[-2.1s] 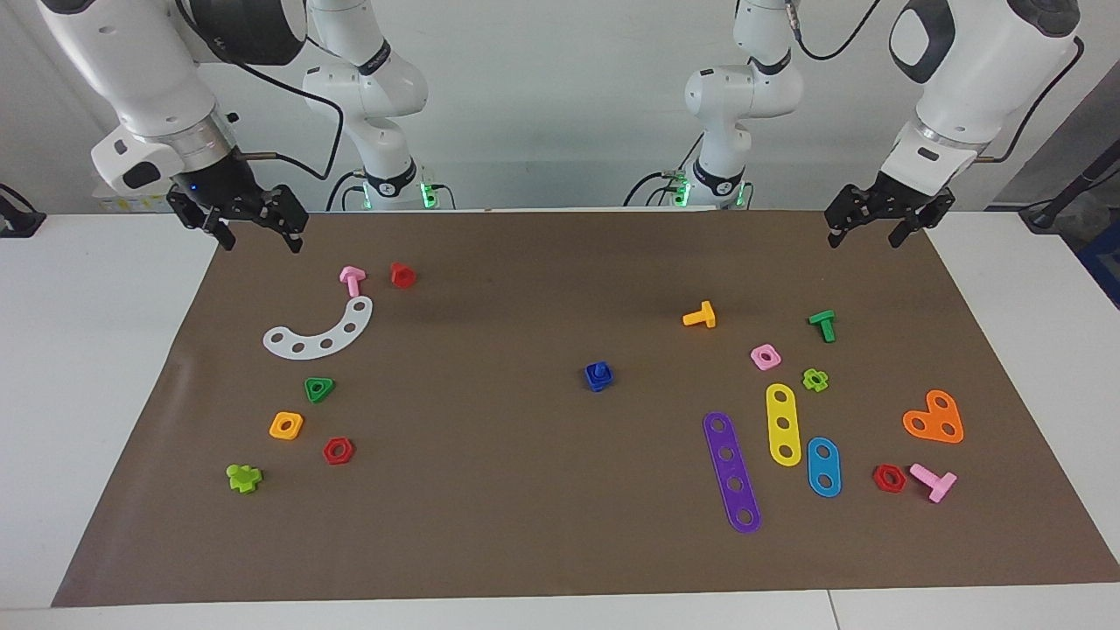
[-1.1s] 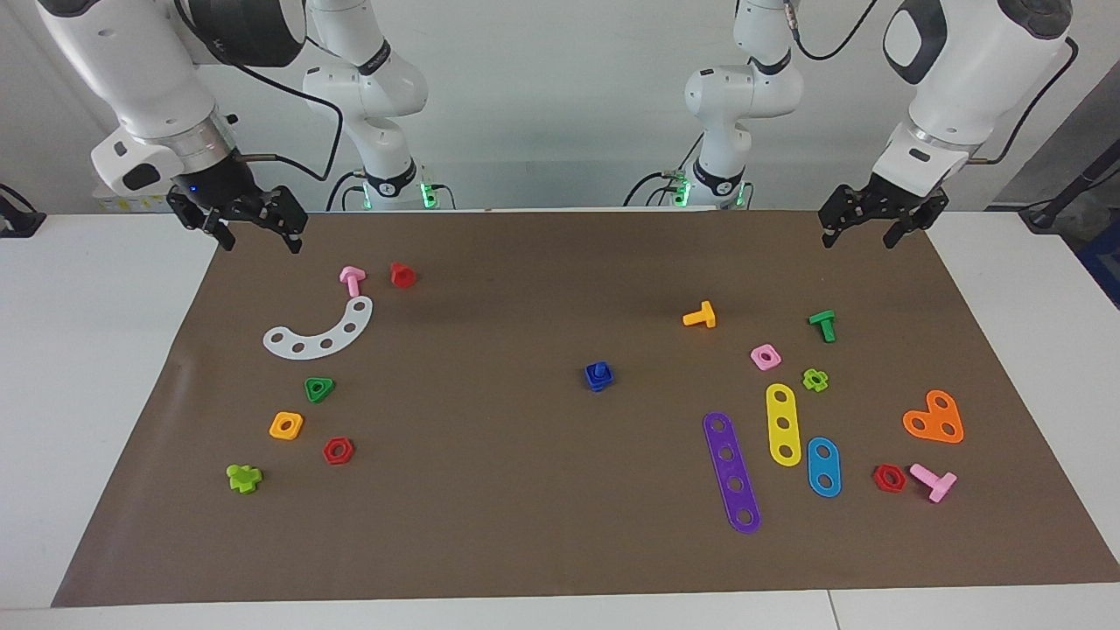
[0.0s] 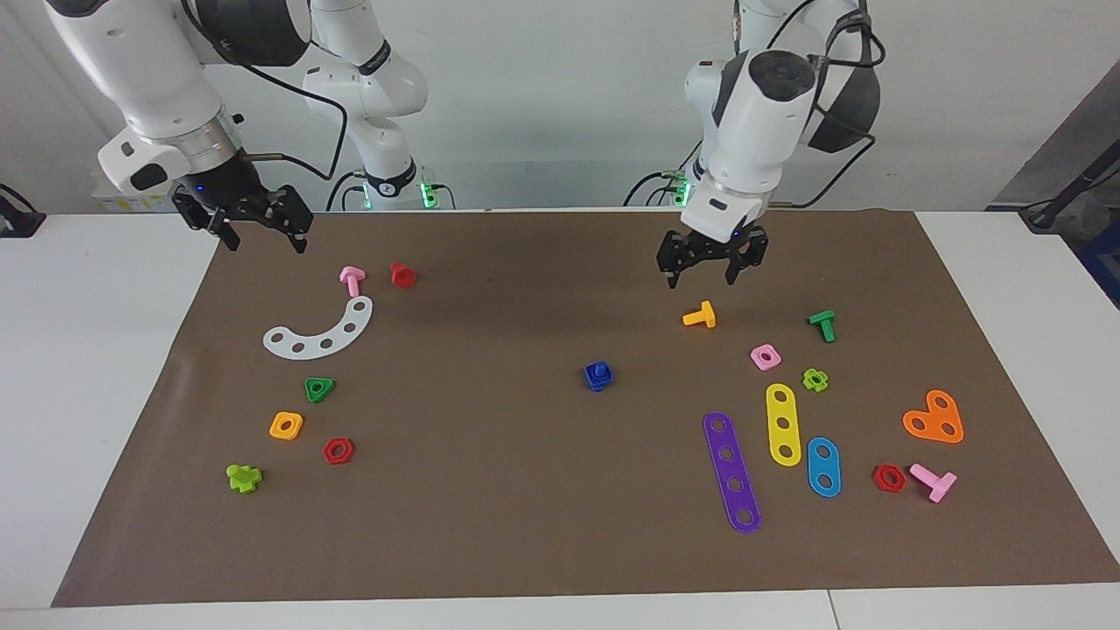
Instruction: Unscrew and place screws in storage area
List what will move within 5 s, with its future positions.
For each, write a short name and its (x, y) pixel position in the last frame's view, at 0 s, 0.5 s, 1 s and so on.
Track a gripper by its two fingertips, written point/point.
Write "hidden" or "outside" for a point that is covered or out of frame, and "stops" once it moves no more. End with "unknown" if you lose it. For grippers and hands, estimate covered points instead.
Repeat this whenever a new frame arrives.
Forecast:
robot's left gripper: (659, 294)/(712, 290) (601, 332)/(649, 328) (585, 368)/(630, 364) (577, 372)/(617, 369) (578, 373)/(615, 370) (580, 373)/(613, 371) (581, 374)/(612, 372) (582, 375)/(611, 372) (585, 375)/(609, 373) (586, 376)/(610, 374) (588, 365)/(612, 363)

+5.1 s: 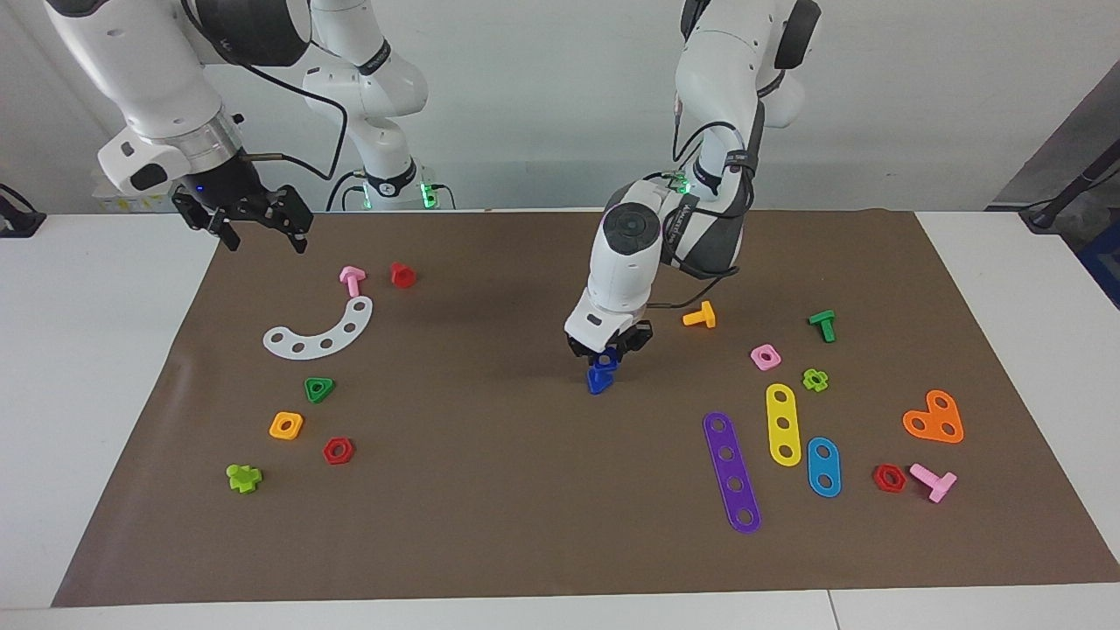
blue square nut: (604, 362) (676, 376) (718, 384) stops
blue triangular-head screw: (599, 380) (599, 380) (599, 380) (599, 380) (599, 380) (599, 380) (599, 380) (599, 380) (599, 380) (599, 380) (574, 380)
robot's left gripper: (592, 361)/(616, 358) (656, 379)/(681, 378) (714, 381)/(738, 384) (705, 373)/(739, 378) (732, 359)/(775, 365) (804, 317)/(846, 328) (853, 288)/(895, 298) (856, 268)/(900, 274) (851, 266)/(896, 267) (848, 262)/(893, 260) (846, 258)/(900, 256)
robot's right gripper: (236, 245)/(299, 248) (236, 245)/(299, 248) (236, 245)/(299, 248) (296, 265)/(359, 263) (424, 326)/(482, 329) (539, 364)/(592, 365) (574, 376)/(621, 375) (580, 380)/(610, 379) (586, 377)/(613, 376) (593, 378)/(603, 377) (587, 377)/(597, 377)

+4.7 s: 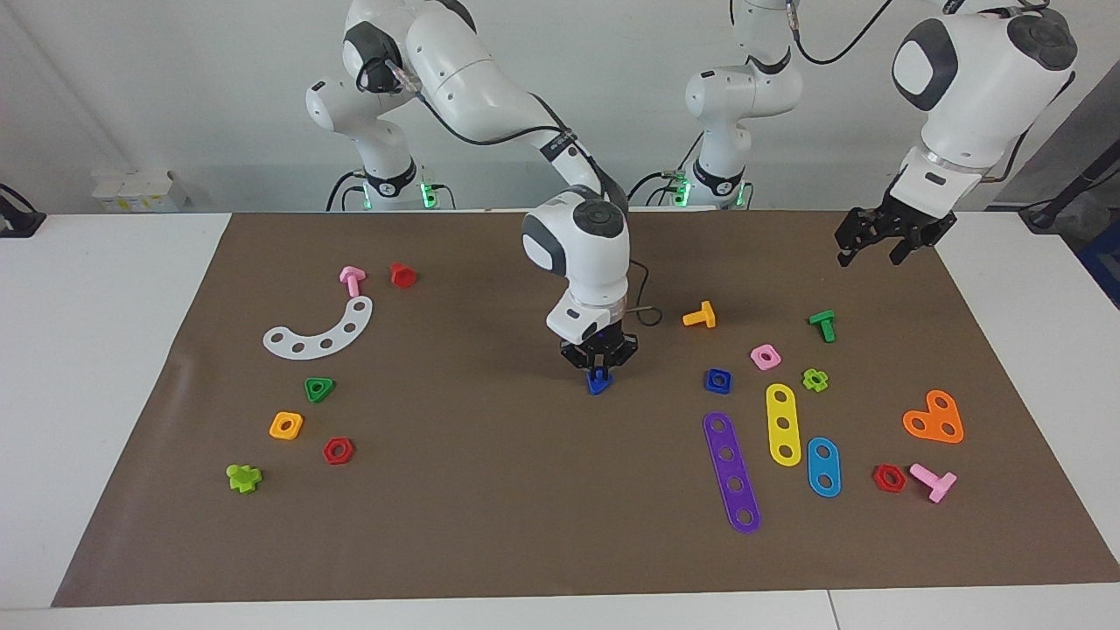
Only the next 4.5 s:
blue triangular-head screw: (599, 380) (555, 380) (415, 390) (372, 397) (361, 393) stops
robot's right gripper: (593, 378)/(603, 378) (567, 375)/(578, 375) (423, 380)/(435, 380) (355, 397)/(365, 398) (351, 388)/(361, 389) (312, 369)/(361, 372) (266, 286)/(324, 290) (252, 222)/(313, 226) (242, 226)/(306, 228) (233, 226)/(297, 228)

